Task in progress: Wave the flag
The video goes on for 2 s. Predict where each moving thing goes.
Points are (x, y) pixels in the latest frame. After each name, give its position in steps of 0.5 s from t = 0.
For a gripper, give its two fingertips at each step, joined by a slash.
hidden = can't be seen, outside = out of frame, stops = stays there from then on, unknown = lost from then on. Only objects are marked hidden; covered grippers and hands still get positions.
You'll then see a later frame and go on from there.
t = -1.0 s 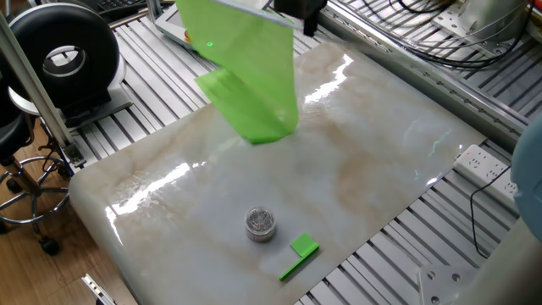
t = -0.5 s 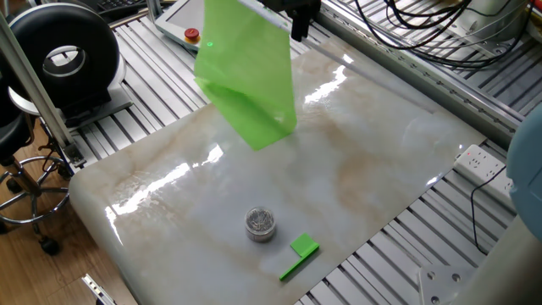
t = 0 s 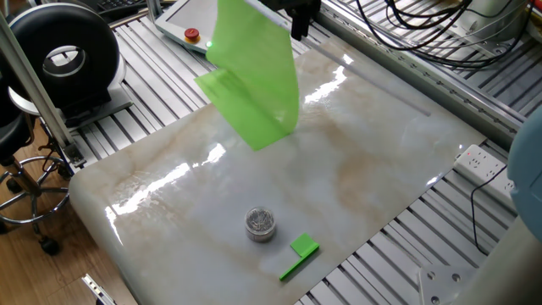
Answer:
green flag with white stick: (258, 76) (259, 80) (259, 84) (260, 87) (268, 97)
gripper: (297, 36)/(301, 35) (298, 36)/(302, 34) (298, 43)/(301, 42) (293, 51)/(303, 47) (291, 54)/(301, 50)

